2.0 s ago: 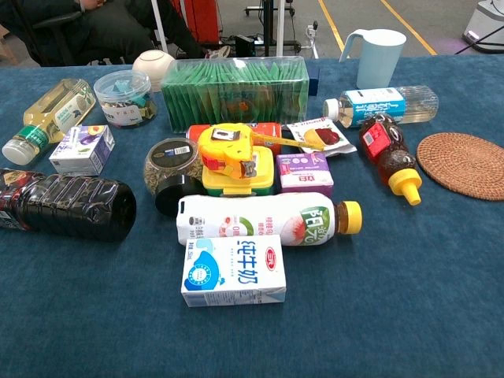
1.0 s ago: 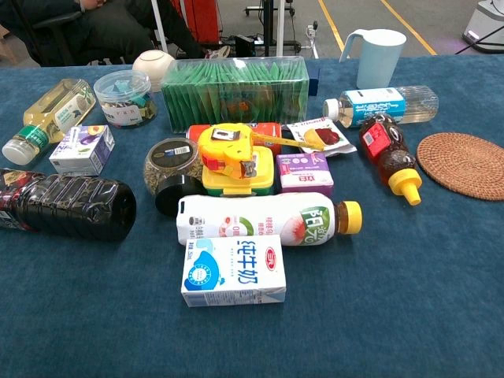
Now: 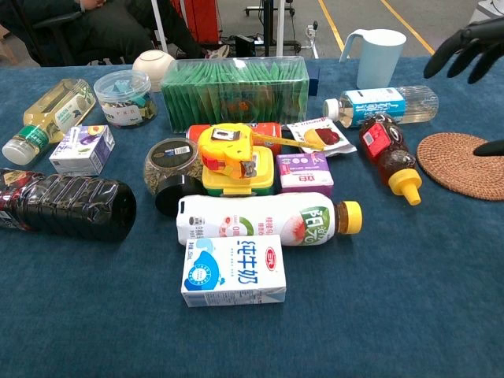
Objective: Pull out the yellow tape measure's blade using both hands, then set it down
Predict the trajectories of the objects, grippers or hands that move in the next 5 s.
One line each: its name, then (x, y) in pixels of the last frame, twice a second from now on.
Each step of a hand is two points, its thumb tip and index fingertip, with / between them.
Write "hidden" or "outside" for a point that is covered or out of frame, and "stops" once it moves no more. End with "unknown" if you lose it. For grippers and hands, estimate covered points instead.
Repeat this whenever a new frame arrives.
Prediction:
right robot hand: (475, 152)/(426, 76) (376, 136)/(330, 62) (325, 149)/(272, 70) (285, 156)/(230, 75) (263, 161)/(207, 83) (247, 166)/(190, 88) (226, 167)/(170, 89) (227, 169)/(173, 99) (242, 174)/(187, 117) (242, 170)/(186, 118) (245, 170)/(194, 130)

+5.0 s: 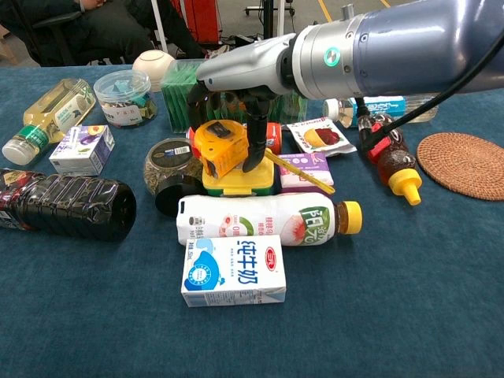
yellow tape measure: (221, 147) (233, 150) (236, 151) (236, 149) (233, 144) (255, 130) (296, 99) (318, 89) (320, 88) (307, 86) (290, 83)
right robot hand: (245, 170)/(194, 130) (259, 169)/(209, 129) (261, 169)/(213, 129) (257, 167)/(213, 128) (247, 164)/(210, 124) (268, 151)/(237, 109) (302, 121)/(282, 77) (322, 110)/(309, 65) (322, 109)/(314, 64) (307, 105)/(304, 62) (289, 102)/(289, 59)
left robot hand: outside outside outside outside outside outside outside (59, 87)/(70, 39) (110, 92)/(116, 41) (139, 84)/(136, 30) (181, 71)/(171, 24)

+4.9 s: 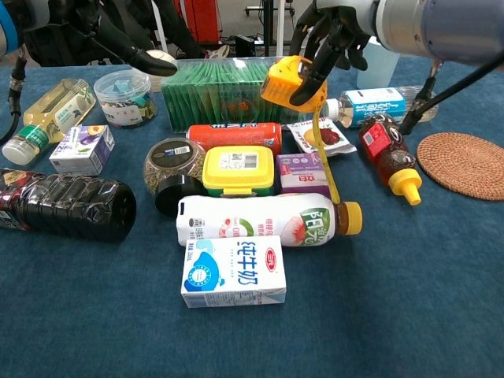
yellow tape measure: (293, 84) (277, 79) (269, 79) (266, 77) (265, 78) (263, 77) (262, 78) (263, 77) (265, 78) (269, 80) (274, 82)
right robot hand: (292, 103)/(292, 60) (276, 97)/(278, 55) (267, 97)/(271, 54) (265, 95)/(269, 52) (263, 96)/(266, 53) (260, 97)/(264, 53) (259, 97)/(263, 53) (260, 97)/(263, 52) (261, 97)/(265, 53) (267, 99)/(270, 56) (271, 101)/(274, 58)
left robot hand: (176, 70)/(165, 22) (203, 76)/(194, 34) (219, 77)/(211, 45) (228, 80)/(218, 50) (238, 82)/(225, 52) (244, 88)/(232, 55) (247, 90)/(234, 57) (247, 87)/(234, 55) (243, 83)/(231, 50) (230, 70)/(225, 52) (222, 73)/(223, 58)

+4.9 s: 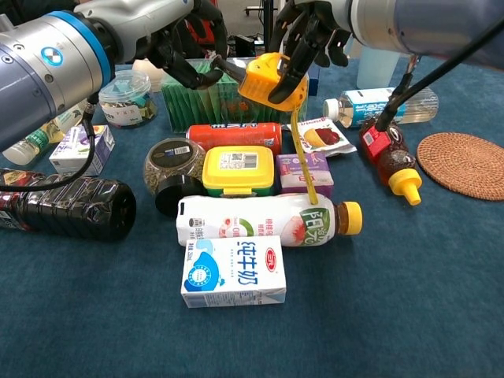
yellow tape measure: (273, 82) (275, 83) (276, 86) (283, 85) (291, 86) (301, 90) (314, 95) (331, 98) (353, 101) (360, 103) (351, 99)
right robot hand: (271, 101)/(273, 57) (273, 102)/(276, 59) (276, 105)/(278, 61) (283, 104)/(283, 61) (291, 106)/(289, 62) (301, 110)/(297, 66) (315, 116)/(308, 71) (332, 119)/(322, 75) (354, 123)/(341, 78) (362, 125)/(347, 80) (352, 121)/(339, 76)
left robot hand: (222, 72)/(222, 57) (223, 76)/(224, 61) (224, 72)/(226, 57) (210, 73)/(212, 57) (188, 68)/(190, 51) (149, 50)/(149, 33) (97, 34)/(92, 13) (48, 40)/(41, 16) (17, 49)/(10, 24) (4, 47)/(0, 24) (57, 46)/(57, 22)

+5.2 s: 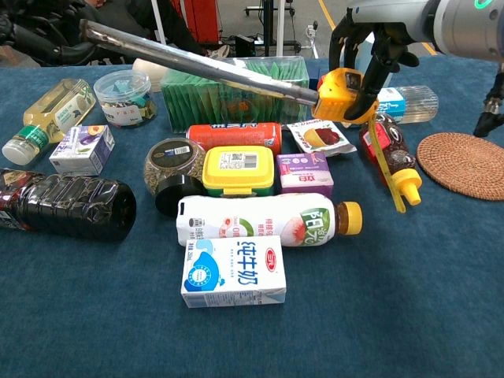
yellow tape measure: (346, 96) (325, 90) (317, 87) (324, 92) (338, 107) (338, 128) (337, 134) (354, 149) (354, 174) (354, 182) (354, 182)
right robot hand: (346, 118)/(334, 72) (325, 111)/(315, 66) (318, 108)/(308, 63) (325, 113)/(313, 68) (341, 129)/(324, 84) (343, 149)/(324, 106) (343, 154)/(321, 112) (354, 155)/(315, 98) (361, 104)/(349, 72) (421, 67)/(430, 44) outside
left robot hand: (93, 47)/(94, 22) (180, 62)/(184, 42) (222, 95)/(233, 49) (176, 85)/(183, 7) (44, 61)/(29, 4) outside outside outside outside outside outside

